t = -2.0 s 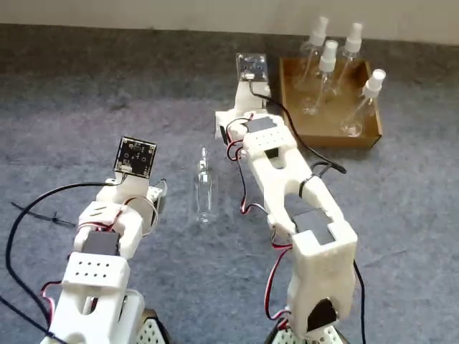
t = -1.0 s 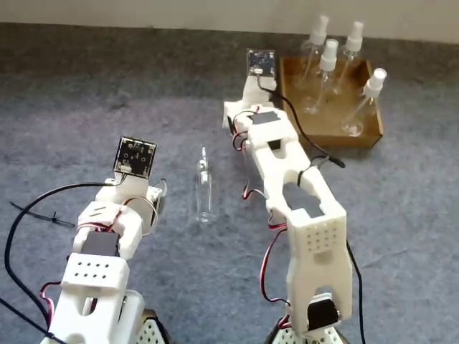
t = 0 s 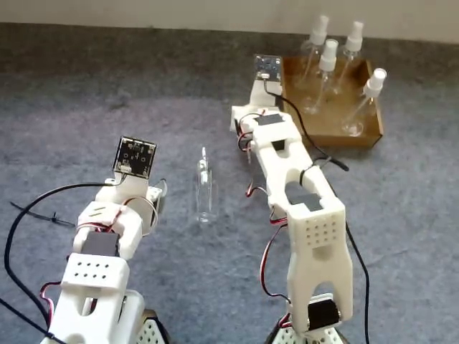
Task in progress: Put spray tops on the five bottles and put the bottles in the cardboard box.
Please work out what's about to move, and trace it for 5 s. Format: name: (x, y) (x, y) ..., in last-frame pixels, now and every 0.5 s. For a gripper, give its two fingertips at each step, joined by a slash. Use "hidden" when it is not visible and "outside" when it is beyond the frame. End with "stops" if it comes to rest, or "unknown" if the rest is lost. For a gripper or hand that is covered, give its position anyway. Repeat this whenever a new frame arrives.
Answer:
white spray top with tube: hidden (241, 115) (245, 126) (248, 133) hidden hidden hidden (254, 202) stops
left gripper: (141, 199)/(153, 201) (131, 196)/(143, 199) (124, 195)/(136, 197) stops
right gripper: (248, 122)/(266, 120) (242, 127)/(259, 125) (242, 138)/(258, 136) (244, 145)/(260, 143) (249, 157)/(263, 155) (253, 190)/(269, 186) (250, 199)/(272, 192) (231, 199)/(258, 188) (213, 196)/(240, 185) (196, 194)/(222, 183) (196, 195)/(221, 184)

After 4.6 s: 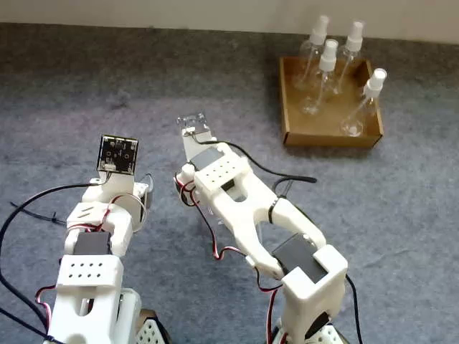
clear plastic bottle: (207, 188) (209, 186) (212, 185) (231, 189) (243, 201) (249, 209) (252, 214) (253, 214) (265, 205) (303, 188) (344, 184)
white spray top with tube: (254, 202) (255, 201) (255, 199) (324, 150) stops
left gripper: (124, 195)/(136, 197) (124, 195)/(136, 197) (124, 195)/(136, 197) (124, 195)/(136, 197) (124, 195)/(136, 197) (126, 195)/(138, 197) (133, 198)/(145, 200) (142, 201)/(154, 204) (142, 201)/(154, 204) (145, 201)/(157, 204) (151, 200)/(163, 204)
right gripper: (192, 193)/(218, 182) (197, 196)/(221, 185) (202, 198)/(224, 187) (221, 198)/(244, 187) (230, 203)/(253, 192) (235, 205)/(258, 196) (239, 213)/(262, 205) (243, 226)/(266, 217) (258, 225)/(282, 218) (295, 208)/(320, 204) (332, 201)/(358, 201)

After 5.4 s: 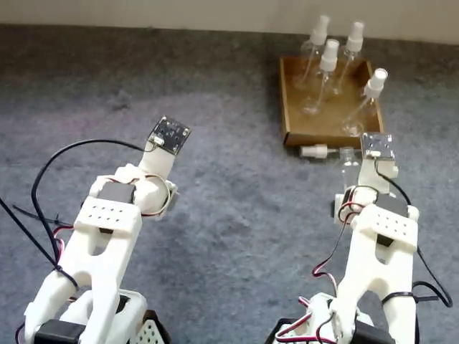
clear plastic bottle: (351, 188) (245, 188) (230, 192) (215, 195) (204, 198) stops
left gripper: (152, 199)/(164, 204) (80, 201)/(92, 200) (76, 201)/(87, 201) (71, 202)/(83, 201) (68, 203)/(79, 203) (69, 206)/(81, 206) (77, 216)/(88, 216) (80, 224)/(91, 224) (82, 231)/(94, 231) (83, 234)/(95, 234) (84, 234)/(96, 234)
right gripper: (337, 204)/(363, 205) (240, 208)/(264, 195) (263, 200)/(285, 183) (285, 192)/(306, 172) (304, 186)/(323, 162) (308, 183)/(326, 158) (305, 183)/(323, 158) (304, 188)/(323, 163) (303, 196)/(324, 169) (302, 187)/(322, 163) (301, 174)/(318, 153)

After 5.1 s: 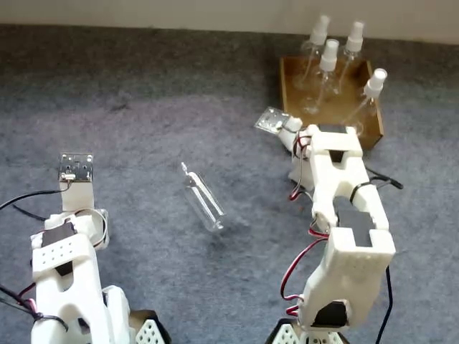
left gripper: (85, 234)/(96, 234) (85, 234)/(96, 234) (88, 225)/(100, 226) (70, 221)/(81, 220) (43, 228)/(55, 226) (37, 234)/(49, 231) stops
right gripper: (301, 171)/(318, 150) (293, 183)/(311, 165) (279, 190)/(295, 178) (216, 184)/(231, 174) (150, 195)/(163, 185) (140, 191)/(159, 177) (171, 196)/(194, 177) (198, 223)/(222, 201) (186, 223)/(212, 200) (181, 207)/(205, 188) (185, 206)/(205, 191)

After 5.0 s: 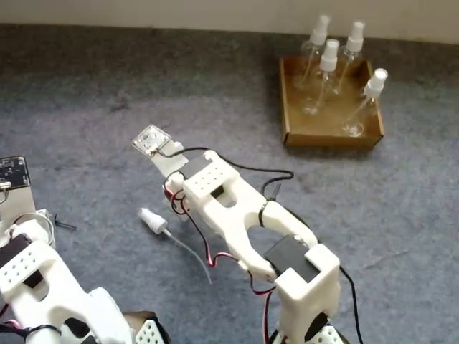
clear plastic bottle: hidden hidden hidden (229, 238) (229, 238) (229, 238) (232, 235) (243, 221) (242, 208) (238, 199) (236, 193)
white spray top with tube: (166, 234) (166, 234) (166, 234) (166, 234) (167, 234) (164, 226) (134, 188) (129, 133) (179, 102) (214, 86) (207, 84)
left gripper: (39, 234)/(50, 231) (65, 228)/(88, 223) (92, 222)/(125, 215) (118, 216)/(163, 207) (137, 215)/(175, 203) (141, 206)/(164, 201) (122, 158)/(138, 157) (123, 98)/(144, 99) (166, 56)/(192, 59) (194, 32)/(222, 35) (182, 30)/(208, 29)
right gripper: (185, 206)/(205, 191) (194, 215)/(214, 200) (203, 225)/(223, 209) (212, 234)/(232, 219) (212, 234)/(232, 219) (212, 234)/(232, 219) (214, 232)/(235, 217) (220, 225)/(246, 206) (219, 213)/(247, 192) (218, 203)/(246, 181) (217, 196)/(247, 176)

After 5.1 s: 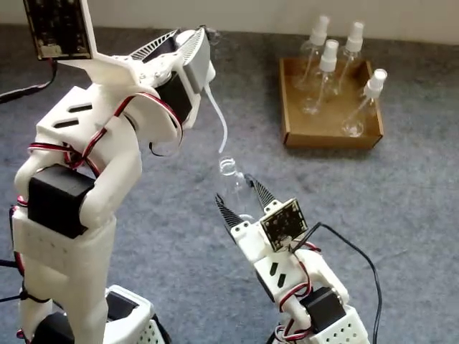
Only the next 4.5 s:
clear plastic bottle: (236, 192) (236, 187) (236, 185) (237, 184) (238, 183) (239, 179) (239, 171) (240, 176) (241, 183) (237, 184)
white spray top with tube: (205, 83) (210, 95) (216, 112) (223, 127) (229, 140) (232, 147) (230, 148) (231, 151) (233, 153) (229, 157)
left gripper: (179, 29)/(205, 27) (187, 45)/(211, 43) (197, 63)/(220, 63) (207, 79)/(230, 80) (217, 97)/(240, 99) (220, 109)/(242, 111) (211, 117)/(235, 121) (215, 118)/(239, 124) (222, 114)/(245, 121) (213, 123)/(239, 129)
right gripper: (217, 194)/(247, 175) (216, 189)/(247, 169) (216, 187)/(248, 167) (216, 185)/(249, 166) (217, 184)/(249, 165) (218, 181)/(249, 159) (217, 177)/(249, 150) (218, 183)/(250, 153) (218, 188)/(249, 158) (215, 191)/(247, 160)

